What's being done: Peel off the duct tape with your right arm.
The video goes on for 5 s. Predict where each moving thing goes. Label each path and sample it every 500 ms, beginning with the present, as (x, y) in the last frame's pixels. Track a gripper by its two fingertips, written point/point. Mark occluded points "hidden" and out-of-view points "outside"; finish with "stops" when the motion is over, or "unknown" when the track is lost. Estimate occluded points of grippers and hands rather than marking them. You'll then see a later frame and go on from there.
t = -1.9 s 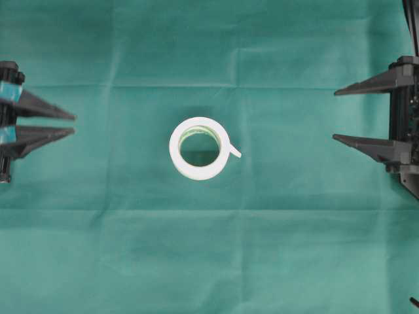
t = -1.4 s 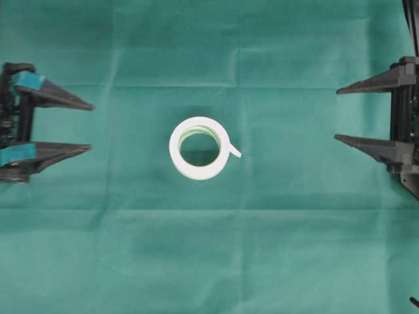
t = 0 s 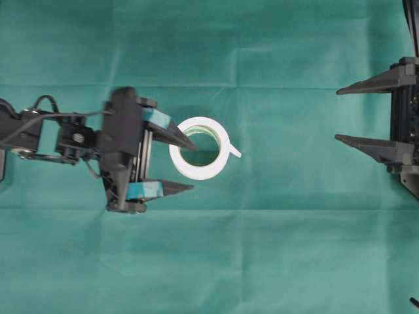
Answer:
white duct tape roll: (200, 148) (200, 148) (200, 148) (200, 148) (200, 148) (200, 148) (200, 148) (199, 147) (198, 146) (207, 132) (213, 124)
left gripper: (196, 148)/(194, 187) (196, 150)/(193, 194) (196, 151)/(194, 199) (201, 153)/(196, 201) (202, 149)/(197, 195) (202, 149)/(199, 192) (203, 149)/(201, 190) (203, 155)/(202, 185) (203, 161)/(201, 179) (214, 150)/(211, 169) (220, 144)/(218, 163)
right gripper: (336, 93)/(335, 137) (336, 93)/(335, 137) (336, 93)/(335, 137) (336, 95)/(335, 137) (336, 96)/(335, 138) (336, 96)/(336, 139) (336, 97)/(336, 140) (336, 98)/(336, 140) (336, 98)/(336, 140) (333, 104)/(333, 146) (303, 110)/(303, 152)

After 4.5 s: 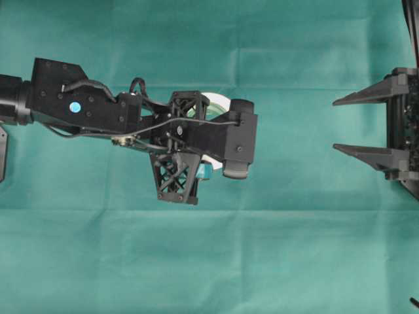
white duct tape roll: (208, 132) (213, 124) (213, 124) (212, 128) (210, 139) stops
left gripper: (214, 150)/(211, 169) (221, 144)/(218, 163) (221, 144)/(218, 163) (219, 150)/(215, 169) (213, 161)/(209, 180) (213, 160)/(209, 179) (214, 158)/(210, 177) (214, 157)/(210, 176) (214, 156)/(210, 175) (214, 156)/(210, 175) (211, 159)/(207, 178)
right gripper: (333, 104)/(333, 146) (301, 111)/(301, 152) (254, 114)/(253, 155) (247, 103)/(248, 144) (255, 97)/(254, 139) (250, 105)/(250, 148) (250, 115)/(250, 143) (251, 124)/(251, 138) (249, 128)/(249, 138) (249, 131)/(249, 136) (248, 132)/(249, 136)

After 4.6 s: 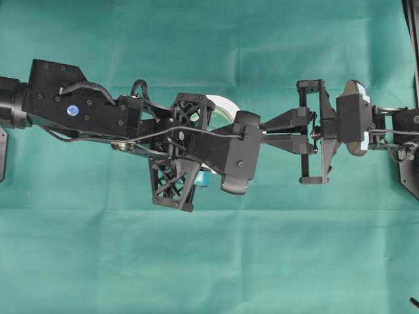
white duct tape roll: (209, 135) (208, 139) (205, 152) (206, 180) (217, 209) (236, 230) (250, 234) (262, 241) (263, 245) (254, 245) (234, 242)
left gripper: (214, 156)/(210, 175) (210, 160)/(206, 179) (204, 175)/(198, 193) (198, 202)/(188, 218) (199, 228)/(186, 243) (212, 247)/(198, 261) (227, 251)/(212, 265) (236, 259)/(222, 272) (237, 262)/(222, 276) (229, 262)/(214, 276) (211, 260)/(197, 273)
right gripper: (249, 132)/(249, 136) (248, 132)/(249, 137) (247, 129)/(248, 133) (246, 120)/(246, 124) (244, 107)/(244, 112) (235, 94)/(235, 100) (225, 92)/(224, 97) (223, 88)/(222, 94) (223, 88)/(222, 94) (225, 83)/(223, 91) (230, 72)/(227, 84)

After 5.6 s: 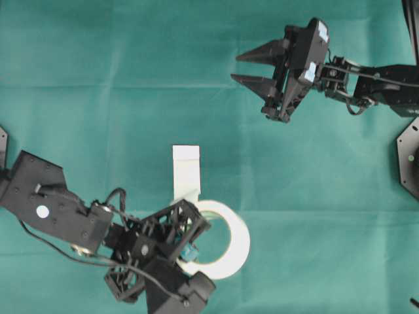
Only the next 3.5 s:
white duct tape roll: (210, 239) (207, 203) (197, 156) (182, 120) (158, 89) (143, 65) (146, 61) (155, 66)
left gripper: (190, 256)/(176, 270) (188, 221)/(180, 237) (182, 176)/(182, 195) (169, 140)/(172, 161) (146, 109)/(154, 131) (131, 86)/(141, 109) (134, 83)/(144, 106) (142, 88)/(151, 112)
right gripper: (236, 58)/(230, 75) (248, 59)/(243, 77) (265, 65)/(260, 83) (275, 68)/(270, 86) (278, 69)/(274, 87) stops

